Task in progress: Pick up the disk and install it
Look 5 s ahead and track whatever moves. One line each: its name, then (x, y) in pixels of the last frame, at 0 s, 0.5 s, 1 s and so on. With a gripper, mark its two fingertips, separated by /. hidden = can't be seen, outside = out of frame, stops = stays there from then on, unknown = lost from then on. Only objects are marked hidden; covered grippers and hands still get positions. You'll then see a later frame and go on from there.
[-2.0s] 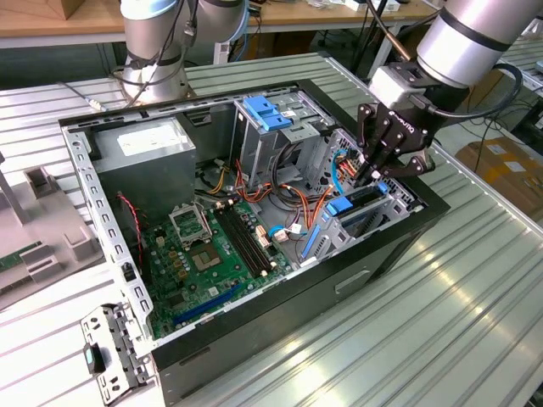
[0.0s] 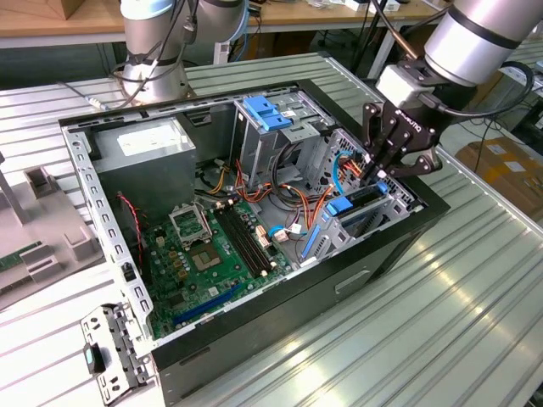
gripper: (367, 177)/(370, 180) (369, 179)/(372, 182) (371, 181)/(374, 185) (371, 182)/(373, 186) (370, 183)/(373, 186) (370, 185)/(373, 188) (370, 183)/(373, 186) (368, 185)/(371, 188) (368, 186)/(370, 189) (365, 182)/(374, 192) (369, 174)/(378, 184)

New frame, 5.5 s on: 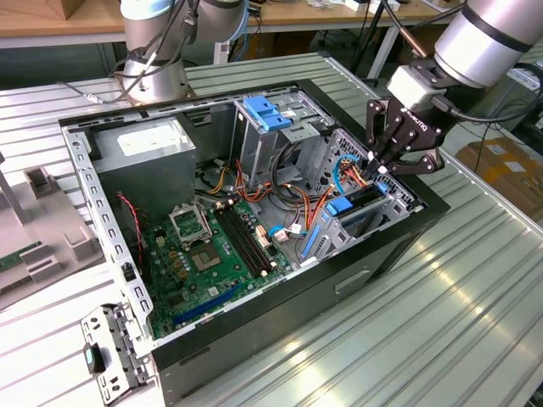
gripper: (370, 175)/(371, 176) (371, 178)/(371, 178) (371, 181)/(372, 181) (371, 182)/(371, 183) (375, 176)/(376, 176) (383, 168)/(383, 168) (383, 168)/(384, 168) (383, 167)/(384, 168) (379, 163)/(388, 173) (370, 155)/(381, 169) (366, 150)/(377, 163)

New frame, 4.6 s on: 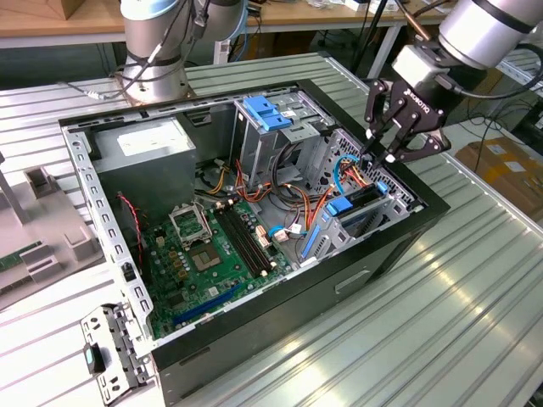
gripper: (368, 153)/(378, 166) (364, 150)/(375, 164) (361, 153)/(372, 167) (360, 155)/(371, 167) (363, 158)/(368, 164) (363, 159)/(368, 164) (362, 158)/(369, 166) (367, 162)/(376, 172) (363, 166)/(371, 175) (364, 167)/(370, 174) (365, 169)/(368, 172)

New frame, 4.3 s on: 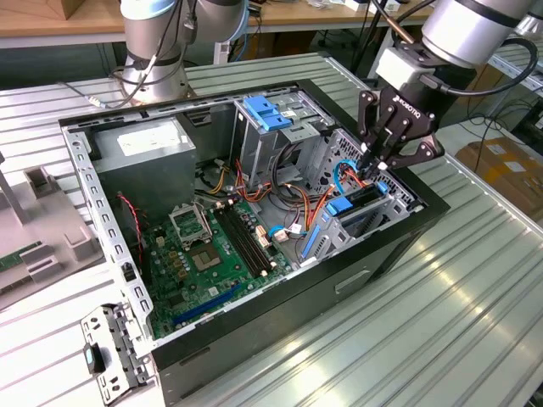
gripper: (363, 166)/(371, 175) (365, 169)/(368, 172) (366, 170)/(368, 172) (363, 168)/(366, 171) (367, 174)/(369, 177) (366, 177)/(369, 180) (366, 180)/(369, 183) (366, 182)/(369, 185) (366, 184)/(369, 187) stops

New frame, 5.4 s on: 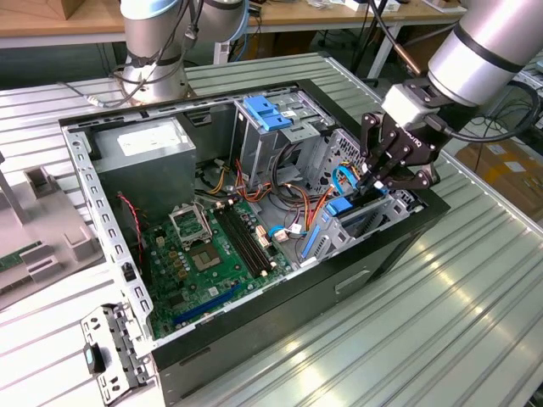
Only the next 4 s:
gripper: (364, 189)/(367, 192) (363, 187)/(369, 194) (366, 181)/(372, 188) (366, 183)/(366, 184) (365, 186)/(365, 186) (365, 188)/(365, 188) (369, 182)/(369, 183) (378, 172)/(378, 173) (381, 169)/(381, 170)

